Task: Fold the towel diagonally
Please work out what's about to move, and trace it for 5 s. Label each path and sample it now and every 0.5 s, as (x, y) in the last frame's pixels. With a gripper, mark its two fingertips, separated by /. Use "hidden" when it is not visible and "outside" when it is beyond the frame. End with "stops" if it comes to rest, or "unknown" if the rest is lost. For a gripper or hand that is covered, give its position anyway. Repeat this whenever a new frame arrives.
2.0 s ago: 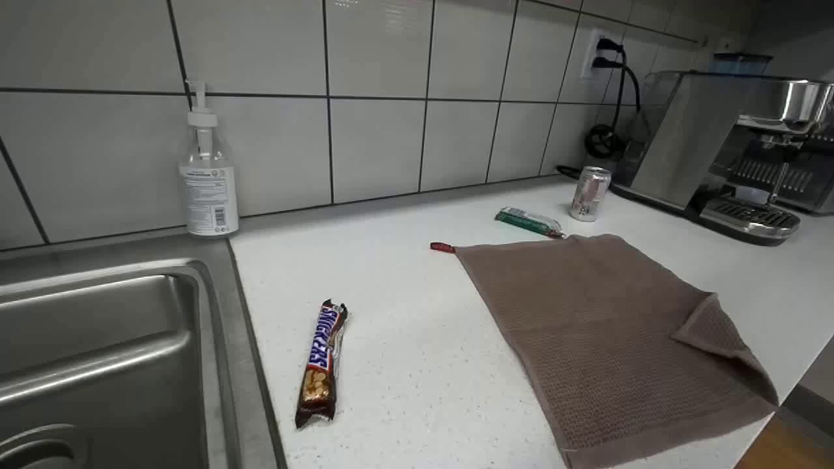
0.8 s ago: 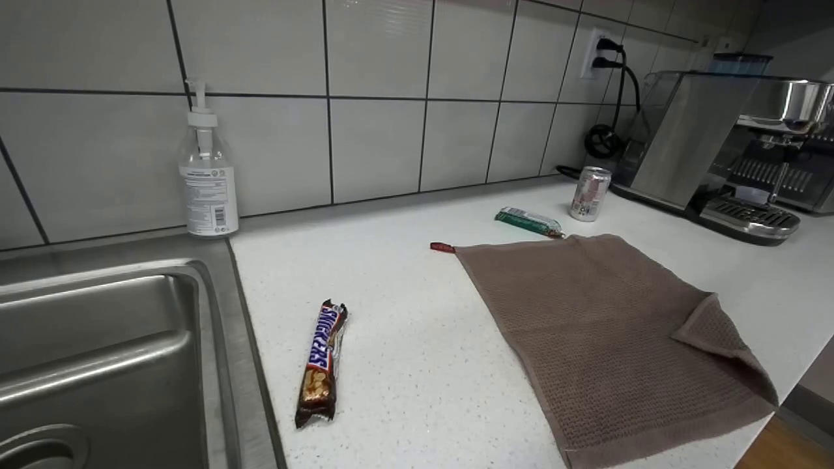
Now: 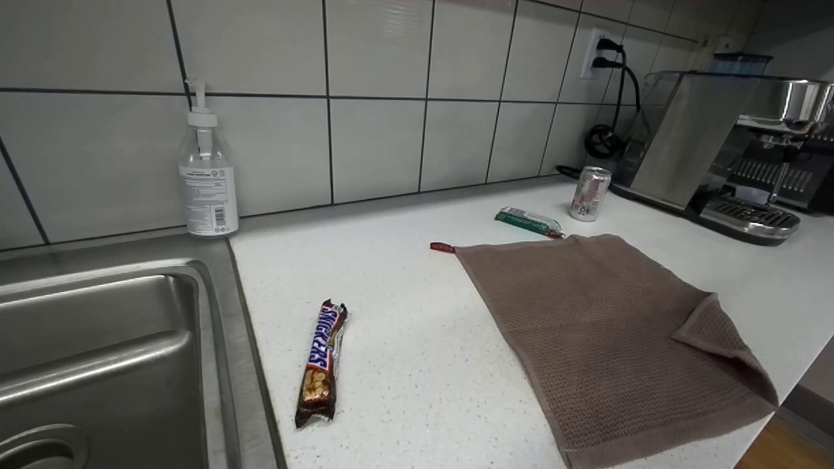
gripper: outside (819, 219)/(785, 267) (772, 266)/(727, 311) (757, 290)/(709, 333) (766, 303)/(719, 347) (784, 331)/(734, 376) (782, 342)/(728, 384) (773, 337)/(715, 375) (773, 333)/(713, 367) (774, 335)/(714, 369) (756, 352)/(728, 368)

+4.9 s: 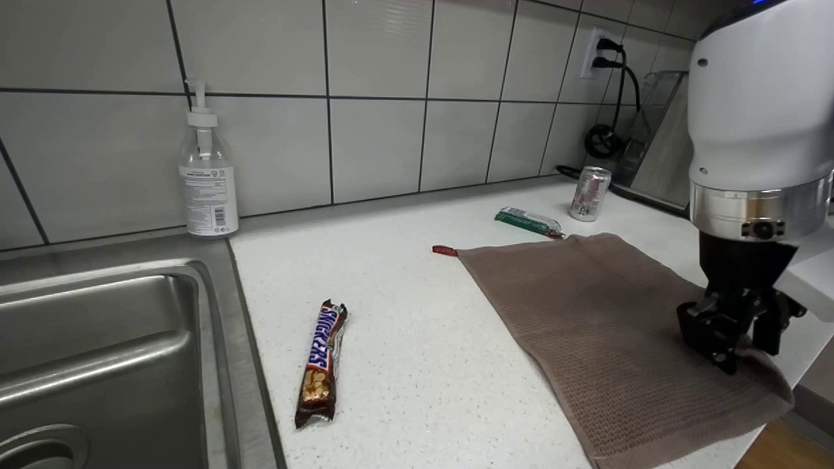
brown towel: (627, 341) (630, 343) (632, 344) (632, 343) (630, 342) (627, 341) (624, 340) (618, 339) (606, 337) (599, 335) (594, 331)
gripper: (761, 348)/(724, 369) (742, 361)/(740, 363) (739, 360)/(738, 361) (734, 342)/(733, 343) (732, 326)/(730, 327) (709, 309)/(707, 310) (678, 290)/(676, 291) (640, 282)/(638, 283) (596, 274)/(594, 275) (569, 266)/(567, 267) (549, 262)/(547, 263)

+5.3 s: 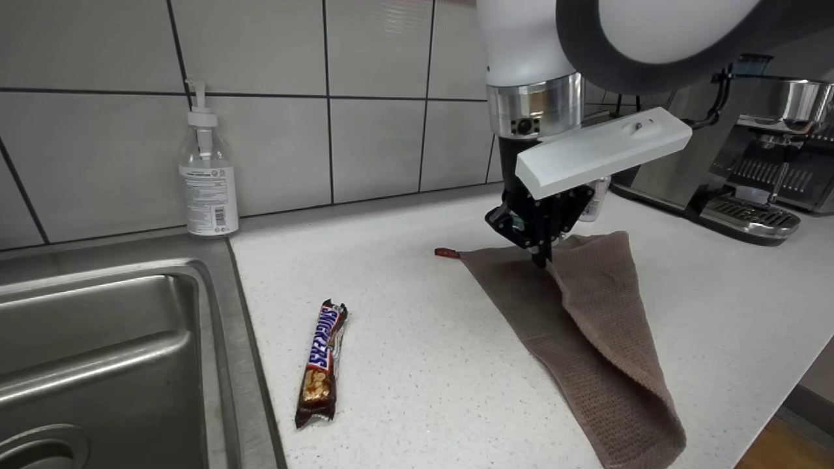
brown towel: (592, 330) (589, 327) (585, 324) (583, 322) (581, 320) (578, 319) (576, 318) (572, 316) (569, 315) stops
gripper: (541, 262)/(540, 262) (533, 261)/(531, 262) (522, 260)/(520, 261) (517, 262)/(515, 263) (512, 263)/(510, 263) (507, 258)/(505, 258) (500, 257)/(498, 258) (492, 255)/(490, 255) (483, 254)/(481, 255) (483, 261)/(481, 261) (485, 267)/(483, 267)

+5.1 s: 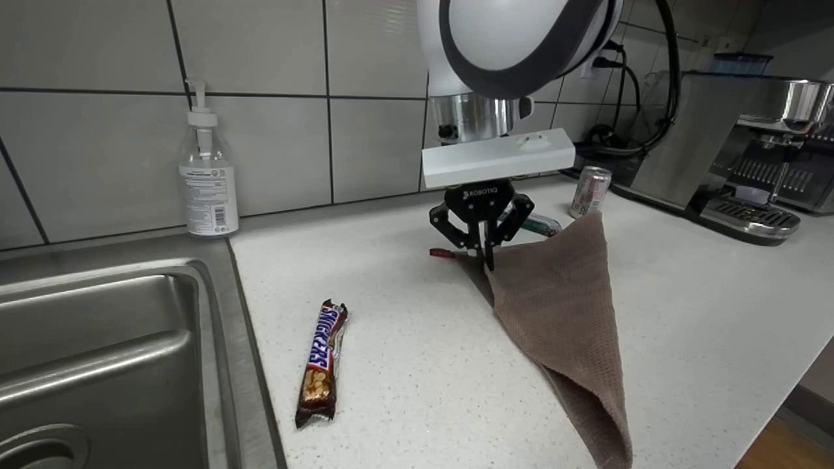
gripper: (488, 267)/(482, 268) (506, 261)/(464, 268) (517, 253)/(454, 263) (534, 254)/(470, 263) (557, 250)/(495, 259) (580, 253)/(519, 259) (598, 250)/(538, 253) (616, 246)/(555, 244) (631, 244)/(571, 240) (632, 246)/(574, 239) (618, 244)/(564, 234)

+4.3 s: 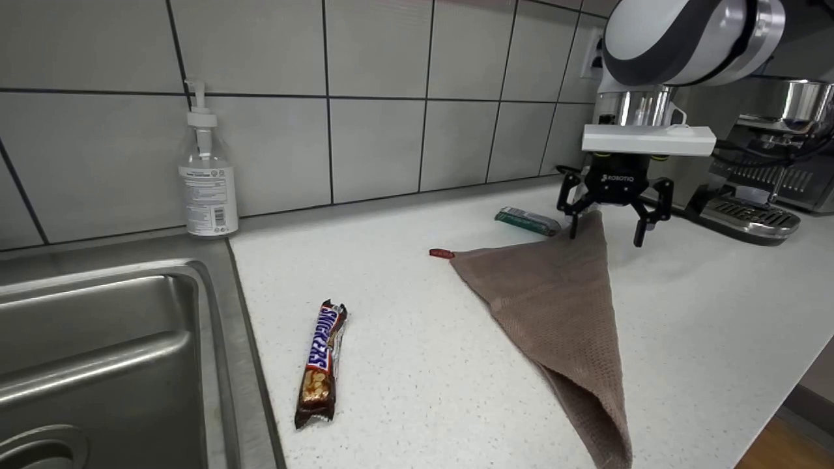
gripper: (635, 245)/(575, 239) (625, 246)/(569, 237) (611, 239)/(559, 229) (610, 236)/(561, 226) (611, 231)/(562, 221) (611, 231)/(563, 221) (606, 233)/(569, 225) (594, 233)/(585, 231) (593, 228)/(591, 228) (587, 213)/(585, 213) (580, 205)/(579, 205)

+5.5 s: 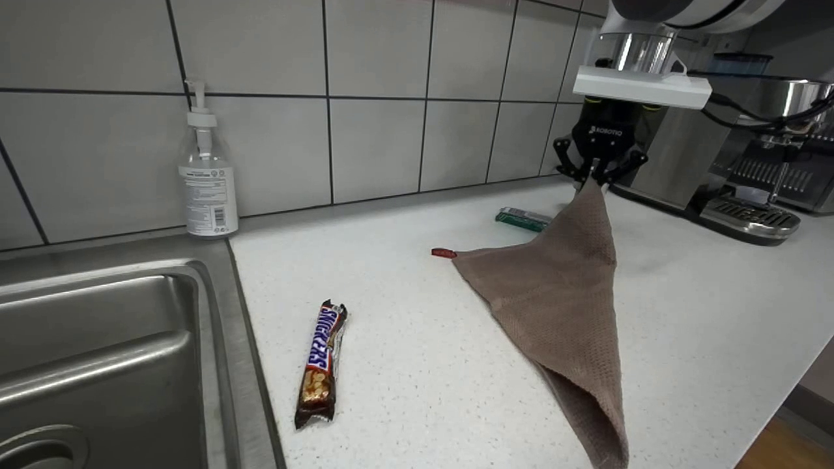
brown towel: (567, 302) (567, 303) (566, 306) (566, 310) (566, 317) (571, 325) (575, 327) (575, 331) (573, 334) stops
gripper: (582, 206)/(580, 206) (583, 215)/(581, 214) (585, 225)/(582, 225) (600, 253)/(598, 253) (620, 284)/(617, 284) (632, 308)/(629, 308) (642, 313)/(640, 313) (641, 319)/(639, 319) (634, 323)/(631, 324) (629, 322)/(626, 323) (627, 334)/(625, 335)

